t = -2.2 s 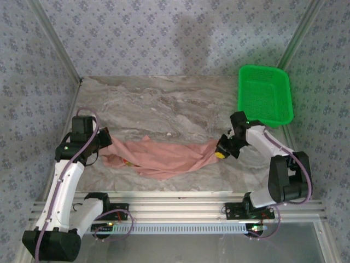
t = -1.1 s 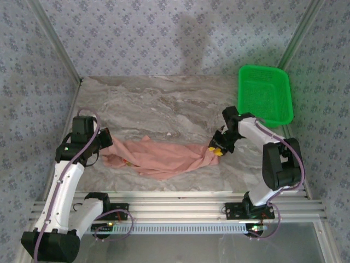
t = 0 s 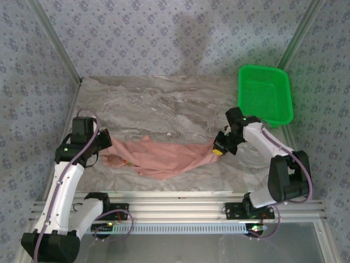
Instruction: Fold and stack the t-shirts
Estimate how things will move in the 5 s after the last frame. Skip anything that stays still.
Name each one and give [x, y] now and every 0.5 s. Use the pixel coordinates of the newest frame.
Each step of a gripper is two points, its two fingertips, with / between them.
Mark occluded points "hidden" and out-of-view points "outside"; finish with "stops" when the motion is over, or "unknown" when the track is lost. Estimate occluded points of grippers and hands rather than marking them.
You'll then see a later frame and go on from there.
pink t-shirt: [159, 157] [157, 152] [176, 107] [174, 108] [171, 109] [168, 103] [165, 92] [161, 81] [178, 130] [177, 138] [178, 137]
robot's left gripper: [107, 138]/[107, 138] [97, 119]/[97, 119] [69, 53]/[69, 53] [67, 50]/[67, 50] [55, 26]/[55, 26] [88, 15]/[88, 15] outside [91, 70]/[91, 70] [97, 145]/[97, 145] [99, 159]/[99, 159] [102, 154]/[102, 154]
robot's right gripper: [215, 152]/[215, 152] [230, 133]/[230, 133] [270, 65]/[270, 65] [275, 55]/[274, 55] [280, 43]/[280, 43] [260, 37]/[260, 37] [262, 21]/[262, 21] [250, 83]/[250, 84] [244, 139]/[244, 139] [242, 160]/[242, 160] [241, 168]/[241, 168]

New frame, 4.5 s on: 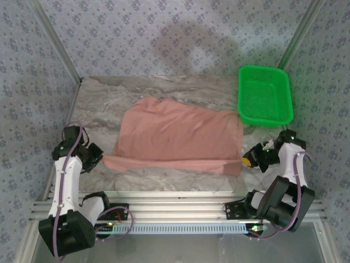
robot's left gripper: [99, 159]/[99, 159] [102, 154]/[102, 154] [107, 139]/[107, 139] [109, 135]/[109, 135] [108, 136]/[108, 136] [108, 136]/[108, 136] [109, 134]/[109, 134] [109, 131]/[117, 125] [100, 141]/[110, 131] [110, 157]/[115, 150] [113, 149]/[114, 148]
robot's right gripper: [242, 160]/[242, 160] [241, 168]/[241, 169] [243, 162]/[243, 162] [242, 160]/[243, 161] [240, 156]/[241, 157] [239, 156]/[239, 157] [239, 154]/[239, 154] [237, 149]/[242, 154] [234, 146]/[245, 157] [228, 160]/[238, 171] [228, 166]/[234, 171]

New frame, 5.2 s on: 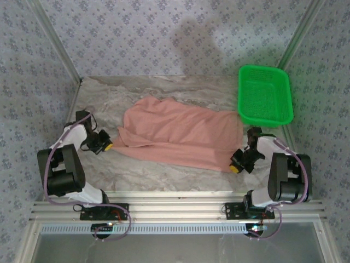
robot's left gripper: [110, 147]/[110, 146] [105, 153]/[110, 148] [120, 147]/[127, 138] [126, 152]/[131, 144] [130, 150]/[131, 148] [136, 134]/[136, 134] [142, 133]/[142, 133] [144, 132]/[145, 132] [147, 126]/[148, 126] [129, 128]/[140, 117] [127, 142]/[135, 134]
robot's right gripper: [231, 169]/[232, 170] [230, 167]/[235, 172] [223, 144]/[238, 155] [214, 144]/[230, 153] [213, 144]/[229, 152] [213, 143]/[229, 151] [213, 144]/[229, 152] [213, 144]/[229, 152] [213, 144]/[229, 152] [209, 147]/[225, 155] [198, 149]/[215, 157]

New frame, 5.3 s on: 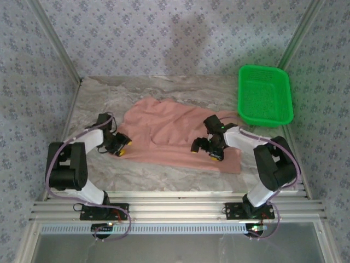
pink t-shirt: [178, 137] [171, 143] [172, 147] stops
robot's left gripper: [124, 151]/[129, 145] [115, 164]/[119, 156] [104, 149]/[112, 135] [113, 96]/[125, 89] [126, 105]/[136, 102] [130, 112]/[140, 111] [137, 115]/[140, 115] [139, 113]/[141, 113] [136, 131]/[143, 132] [123, 107]/[135, 106] [133, 111]/[141, 110]
robot's right gripper: [195, 152]/[211, 158] [191, 159]/[208, 163] [192, 155]/[211, 159] [202, 117]/[220, 124] [199, 117]/[216, 123] [198, 123]/[215, 128] [197, 122]/[214, 128] [198, 121]/[215, 127] [198, 123]/[215, 130] [198, 126]/[215, 132] [198, 129]/[215, 135]

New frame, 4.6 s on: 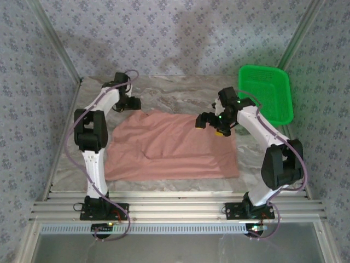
robot's left gripper: [125, 109]/[137, 108] [136, 112]/[142, 111] [141, 114]/[141, 114] [153, 142]/[156, 143] [134, 133]/[149, 129] [143, 130]/[151, 127] [140, 129]/[147, 127] [142, 132]/[148, 130] [145, 129]/[145, 129] [136, 116]/[136, 116] [120, 107]/[120, 107]
robot's right gripper: [198, 128]/[215, 133] [198, 129]/[215, 135] [199, 128]/[216, 133] [201, 125]/[217, 131] [202, 124]/[219, 131] [202, 124]/[219, 131] [205, 126]/[222, 133] [207, 126]/[224, 133] [214, 128]/[230, 136] [219, 118]/[236, 126] [212, 110]/[226, 114]

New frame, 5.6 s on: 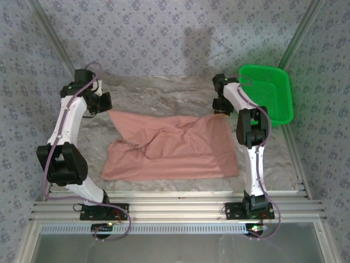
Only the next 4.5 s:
robot's right gripper: [220, 114]/[225, 115] [221, 122]/[226, 123] [217, 119]/[223, 121] [218, 122]/[222, 124] [218, 122]/[221, 123] [217, 123]/[221, 125] [216, 123]/[221, 124] [215, 122]/[219, 123] [217, 123]/[218, 123] [221, 122]/[221, 122]

